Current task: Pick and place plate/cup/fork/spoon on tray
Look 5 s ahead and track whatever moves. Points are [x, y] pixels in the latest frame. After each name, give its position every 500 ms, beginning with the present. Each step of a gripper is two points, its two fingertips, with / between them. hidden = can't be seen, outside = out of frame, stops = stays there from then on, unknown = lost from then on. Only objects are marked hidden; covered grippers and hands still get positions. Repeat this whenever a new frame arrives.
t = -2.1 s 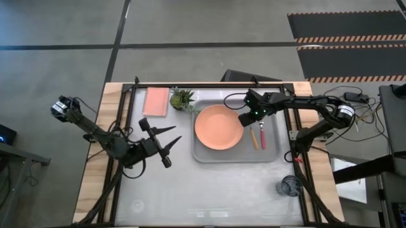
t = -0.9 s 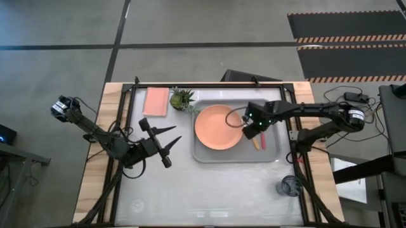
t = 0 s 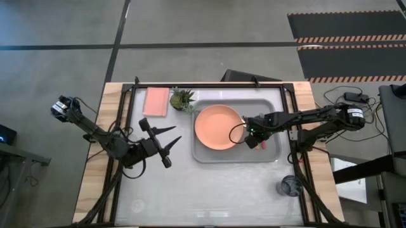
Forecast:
robot's right gripper: [255, 138]/[256, 137] [254, 139]/[255, 139] [249, 140]/[250, 140] [253, 138]/[254, 137] [253, 138]/[253, 138] [249, 138]/[249, 138] [251, 137]/[251, 137] [257, 130]/[257, 130] [259, 134]/[259, 134] [258, 133]/[258, 133] [252, 148]/[252, 148]

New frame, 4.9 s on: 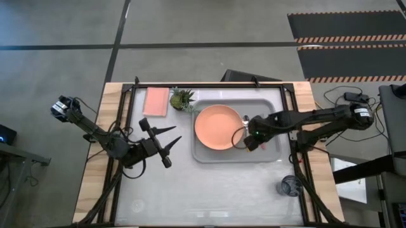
dark translucent cup: [289, 186] hidden hidden hidden hidden hidden hidden hidden hidden [255, 107] [255, 103]
robot's right gripper: [253, 140]/[253, 140] [261, 178]/[261, 178] [285, 191]/[285, 191] [283, 191]/[286, 189] [282, 189]/[287, 187] [282, 190]/[282, 190] [279, 192]/[279, 192] [254, 168]/[254, 168] [250, 128]/[250, 128] [252, 108]/[252, 108] [253, 109]/[253, 109]

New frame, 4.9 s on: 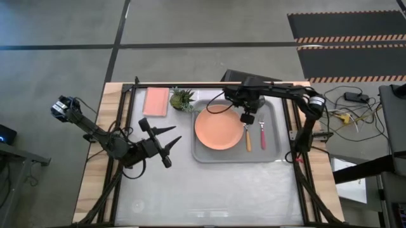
robot's left gripper: [176, 127]/[181, 135] [176, 127]/[181, 135] [176, 127]/[181, 135] [176, 127]/[181, 135] [176, 127]/[181, 135] [176, 127]/[181, 135] [176, 127]/[181, 135] [176, 127]/[181, 135] [176, 127]/[181, 135] [176, 136]/[179, 144] [169, 162]/[169, 162]
robot's right gripper: [253, 109]/[253, 109] [251, 109]/[252, 107] [253, 107]/[255, 103] [248, 113]/[251, 110] [251, 133]/[251, 132] [260, 139]/[260, 139] [258, 141]/[258, 141] [259, 141]/[259, 141] [248, 138]/[248, 138] [236, 146]/[236, 146] [246, 144]/[246, 144]

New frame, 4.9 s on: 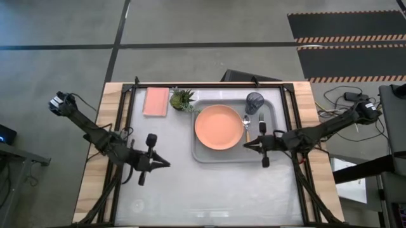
robot's left gripper: [170, 164]/[170, 164] [166, 149]/[166, 149] [157, 142]/[157, 142] [158, 144]/[158, 144] [159, 142]/[159, 142] [159, 142]/[159, 142] [161, 144]/[161, 144] [163, 145]/[163, 145] [164, 147]/[164, 147] stops
robot's right gripper: [244, 145]/[244, 145] [255, 139]/[255, 139] [260, 137]/[260, 137] stops

